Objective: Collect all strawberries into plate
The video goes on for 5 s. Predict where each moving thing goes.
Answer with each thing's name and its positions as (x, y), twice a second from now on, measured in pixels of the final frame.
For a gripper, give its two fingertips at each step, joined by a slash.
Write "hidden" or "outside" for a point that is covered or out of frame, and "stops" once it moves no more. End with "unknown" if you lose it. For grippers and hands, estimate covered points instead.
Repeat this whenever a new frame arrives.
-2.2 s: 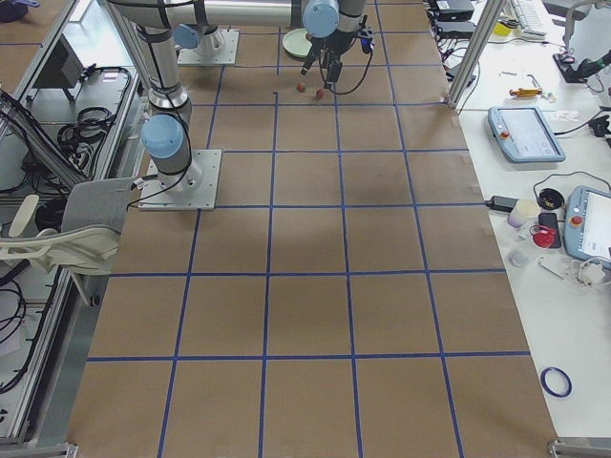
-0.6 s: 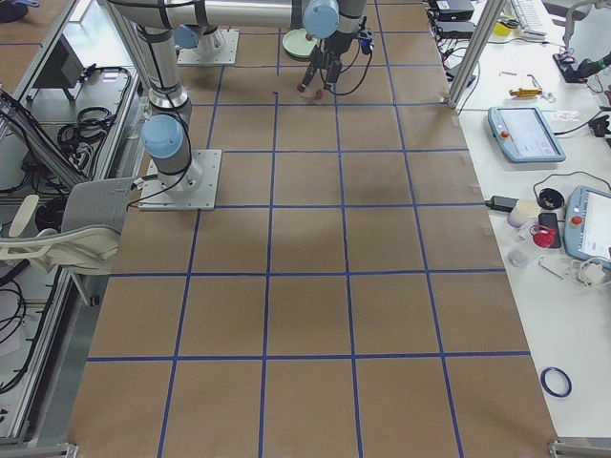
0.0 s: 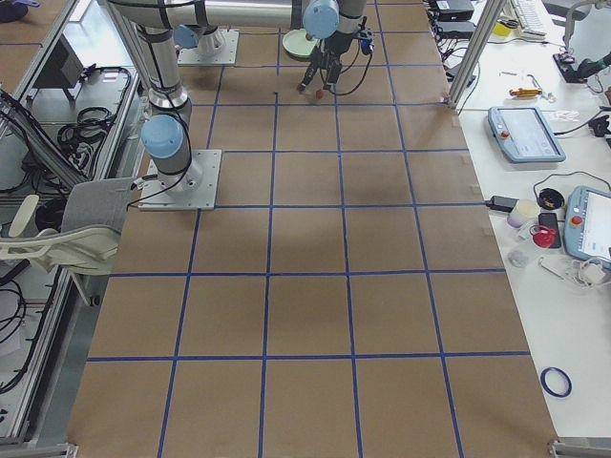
red strawberry: (301, 87) hidden hidden hidden (295, 35) (293, 37) stops
robot's left gripper: (302, 83)/(301, 86) (310, 66)/(309, 69) (315, 41)/(313, 45) (313, 32)/(311, 36) (317, 26)/(311, 35) (325, 23)/(320, 34) (329, 35)/(329, 48) (327, 54)/(331, 67) (323, 70)/(328, 82) (321, 81)/(325, 93) (320, 86)/(323, 97)

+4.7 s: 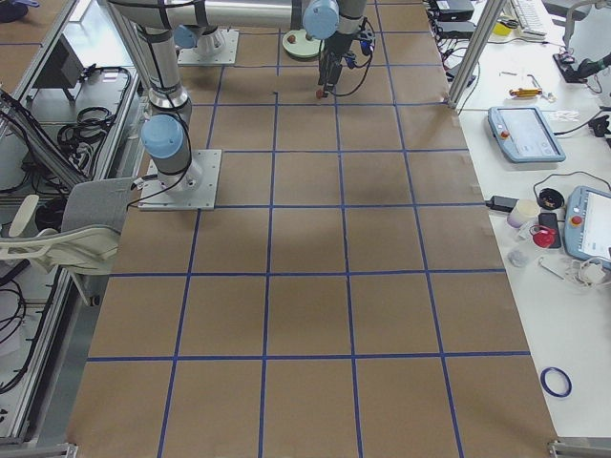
red strawberry: (320, 94) (320, 94) (320, 94) hidden hidden hidden hidden hidden (299, 46) stops
robot's left gripper: (320, 84)/(324, 95) (320, 87)/(323, 97) (320, 90)/(322, 96) (321, 88)/(323, 92) (325, 69)/(325, 73) (324, 51)/(324, 55) (318, 42)/(317, 46) (312, 38)/(311, 42) (315, 30)/(312, 42) (326, 20)/(324, 33) (336, 6)/(335, 20)

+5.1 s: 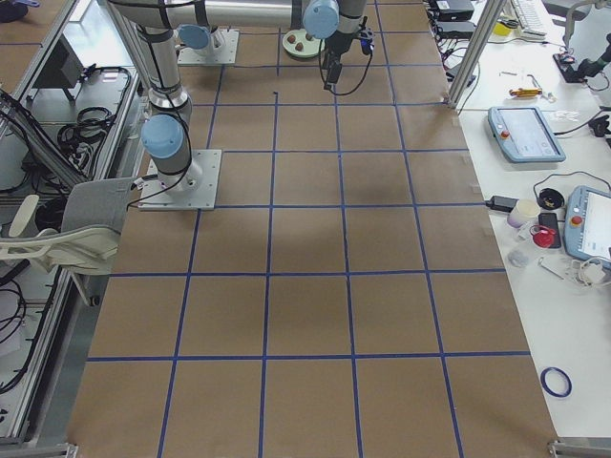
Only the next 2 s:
robot's left gripper: (335, 1)/(335, 15) outside outside outside/(323, 3) outside/(323, 4)
robot's right gripper: (324, 70)/(326, 89) (331, 69)/(332, 88) (337, 65)/(337, 83) (331, 60)/(332, 78) (328, 60)/(329, 78)

